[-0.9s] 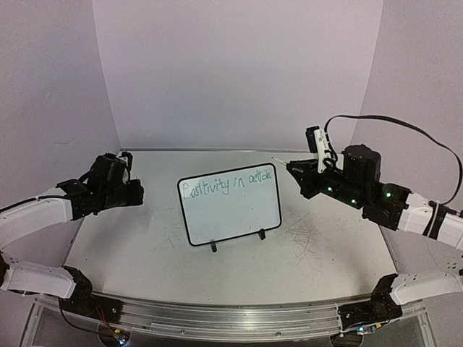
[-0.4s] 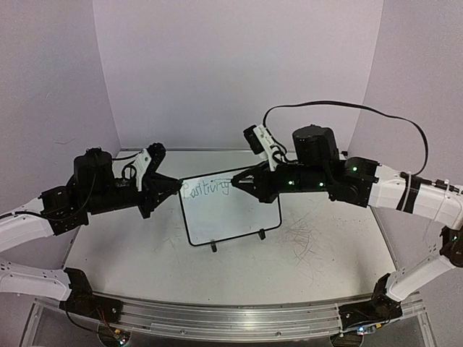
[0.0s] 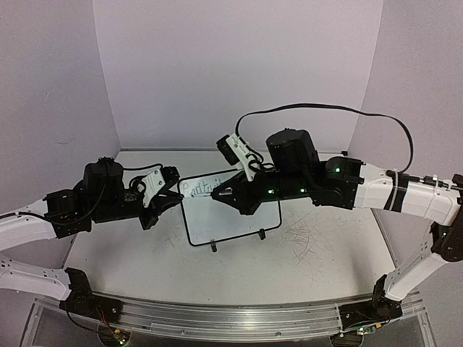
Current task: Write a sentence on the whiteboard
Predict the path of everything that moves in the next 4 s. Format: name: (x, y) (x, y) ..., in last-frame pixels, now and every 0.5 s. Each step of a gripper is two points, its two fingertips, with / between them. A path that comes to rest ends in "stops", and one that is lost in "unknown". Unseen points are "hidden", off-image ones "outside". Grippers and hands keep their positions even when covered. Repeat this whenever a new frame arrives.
white marker pen: (211, 194) (208, 193) (204, 195) (196, 205) (197, 210) (221, 210) (303, 174) hidden (296, 223)
green marker cap: hidden hidden hidden hidden hidden (211, 212) (293, 171) hidden (292, 210)
robot's left gripper: (178, 197)/(180, 200) (179, 199)/(181, 202) (180, 201)/(182, 204) (180, 210)/(181, 213) (179, 219)/(180, 222) (179, 209)/(184, 223) (149, 158)/(175, 176) (157, 161)/(187, 169) (138, 154)/(165, 152)
robot's right gripper: (214, 194)/(215, 193) (209, 194)/(210, 193) (205, 197)/(206, 196) (194, 206)/(195, 205) (190, 219)/(191, 218) (201, 215)/(202, 215) (319, 160)/(321, 160) (307, 206)/(308, 206) (297, 219)/(311, 220)

